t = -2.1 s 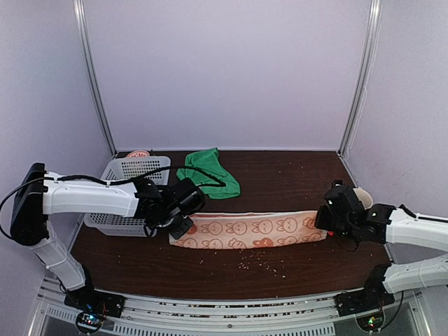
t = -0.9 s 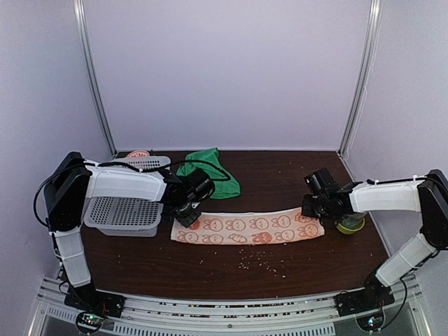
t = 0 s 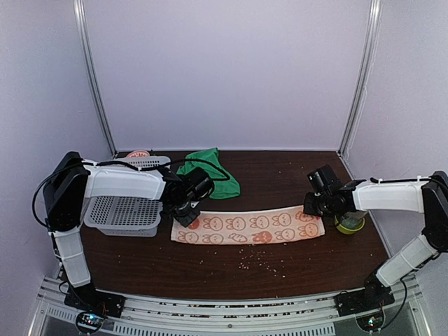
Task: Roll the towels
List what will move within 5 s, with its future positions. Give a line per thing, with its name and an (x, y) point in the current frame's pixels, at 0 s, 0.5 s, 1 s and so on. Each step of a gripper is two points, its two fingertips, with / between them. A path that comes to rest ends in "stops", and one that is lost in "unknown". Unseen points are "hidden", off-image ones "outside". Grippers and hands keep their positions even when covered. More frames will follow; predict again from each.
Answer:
left gripper: (191, 223)/(186, 226) (190, 221)/(185, 224) (191, 223)/(186, 226) (196, 219)/(187, 226) (204, 201)/(194, 214) (205, 211)/(195, 227) (203, 224)/(193, 240) (204, 226)/(195, 242) (208, 227)/(198, 242) (211, 228)/(201, 243) (211, 229)/(201, 244)
right gripper: (304, 208)/(305, 213) (303, 205)/(304, 210) (302, 207)/(303, 212) (303, 196)/(304, 208) (294, 198)/(297, 212) (291, 211)/(293, 225) (298, 218)/(297, 232) (303, 220)/(302, 234) (306, 219)/(304, 233) (309, 219)/(307, 233) (311, 220)/(309, 234)

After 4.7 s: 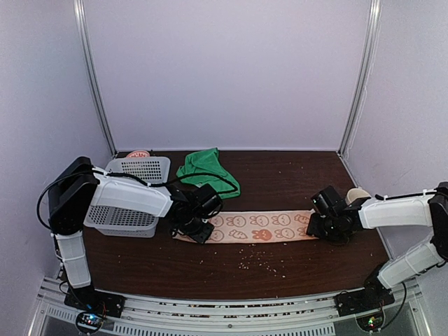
orange bunny-print towel: (246, 227) (246, 227) (246, 227) (246, 227) (246, 227) (246, 227) (246, 227) (244, 227) (236, 227) stops
left gripper: (212, 228)/(202, 243) (210, 230)/(200, 244) (207, 217)/(198, 235) (199, 225)/(191, 242) (200, 224)/(192, 240) (214, 201)/(207, 219) (234, 213)/(225, 230) (227, 223)/(219, 238) (216, 224)/(210, 240) stops
right gripper: (310, 220)/(307, 234) (312, 220)/(309, 234) (312, 211)/(311, 223) (309, 213)/(309, 225) (310, 213)/(310, 225) (315, 213)/(313, 225) (312, 217)/(311, 230) (312, 220)/(310, 233) (313, 224)/(309, 236) (310, 226)/(307, 236) (310, 228)/(307, 236)

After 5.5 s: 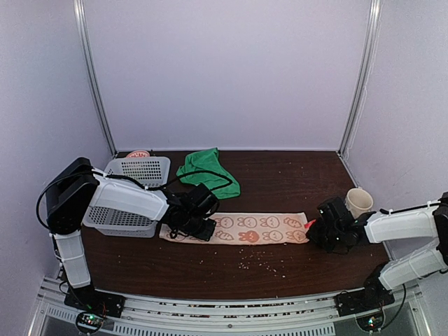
orange bunny-print towel: (235, 228) (236, 228) (244, 229) (248, 228) (252, 228) (260, 227) (259, 226) (255, 225) (251, 225) (249, 225) (246, 225)
left gripper: (215, 224)/(209, 240) (214, 224)/(207, 240) (217, 219)/(209, 235) (211, 221)/(203, 237) (211, 224)/(204, 240) (223, 222)/(216, 239) (223, 220)/(216, 237) (217, 213)/(211, 231) (208, 222)/(200, 240) (203, 227)/(196, 244) (201, 223)/(194, 241)
right gripper: (309, 230)/(307, 237) (309, 223)/(308, 228) (316, 223)/(314, 228) (318, 216)/(317, 221) (320, 212)/(318, 217) (323, 204)/(322, 209) (317, 198)/(316, 203) (301, 194)/(302, 200) (284, 194)/(285, 200) (271, 196)/(273, 202) (256, 198)/(258, 204)

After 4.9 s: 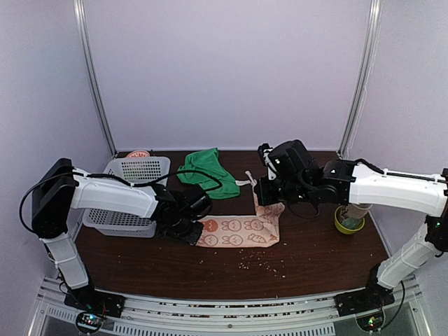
orange bunny-print towel: (246, 225) (245, 225) (238, 226) (233, 228) (230, 230) stops
left gripper: (202, 227)/(195, 244) (195, 206)/(190, 226) (179, 207)/(175, 228) (175, 210)/(171, 231) (173, 213)/(169, 234) (172, 215)/(169, 235) (177, 213)/(173, 233) (195, 203)/(191, 223) (213, 203)/(208, 221) (213, 205)/(208, 224) (210, 212)/(206, 224)
right gripper: (257, 197)/(259, 204) (251, 198)/(253, 204) (233, 202)/(235, 208) (222, 212)/(224, 217) (211, 221)/(213, 225) (200, 223)/(203, 229) (203, 214)/(210, 224) (242, 201)/(250, 214) (255, 216)/(263, 228) (259, 212)/(266, 223) (260, 213)/(267, 224)

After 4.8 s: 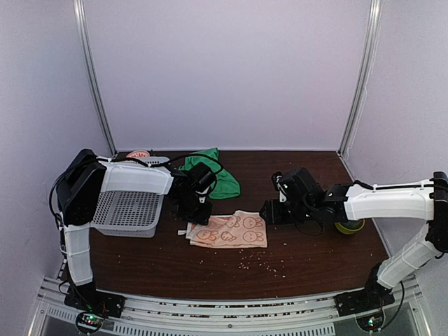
left gripper: (211, 207)/(206, 225) (209, 218)/(205, 223) (208, 213)/(204, 218) (205, 208)/(202, 214) (203, 209)/(200, 218) (212, 197)/(209, 210) (217, 193)/(214, 211) (214, 211)/(209, 230) (214, 216)/(210, 234) (215, 221)/(211, 239) (220, 218)/(216, 233)
right gripper: (260, 213)/(267, 224) (260, 213)/(267, 224) (260, 213)/(267, 224) (260, 214)/(267, 225) (260, 219)/(268, 230) (260, 227)/(267, 237) (262, 233)/(267, 243) (269, 231)/(270, 244) (264, 230)/(269, 241) (259, 229)/(268, 238) (258, 227)/(269, 235)

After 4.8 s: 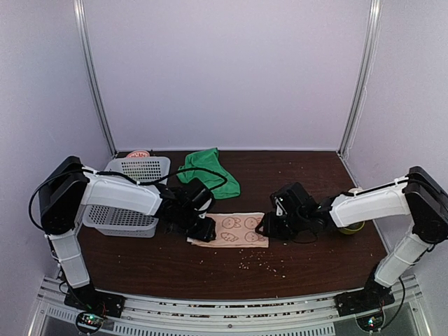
orange bunny-print towel: (229, 230) (229, 230) (232, 231) (236, 233) (244, 234) (260, 233) (266, 233) stops
left gripper: (215, 224)/(211, 242) (231, 204)/(226, 215) (232, 214)/(227, 225) (232, 223)/(226, 233) (236, 229)/(231, 238) (254, 226)/(246, 233) (256, 228)/(247, 234) (251, 228)/(242, 233) (252, 226)/(243, 231) (256, 217)/(248, 222) (265, 216)/(256, 221)
right gripper: (255, 229)/(267, 237) (264, 224)/(273, 232) (268, 229)/(275, 235) (273, 232)/(277, 238) (279, 232)/(282, 238) (289, 226)/(292, 232) (286, 231)/(290, 236) (279, 234)/(284, 240) (280, 229)/(285, 236) (295, 231)/(297, 241) (298, 234)/(304, 242)

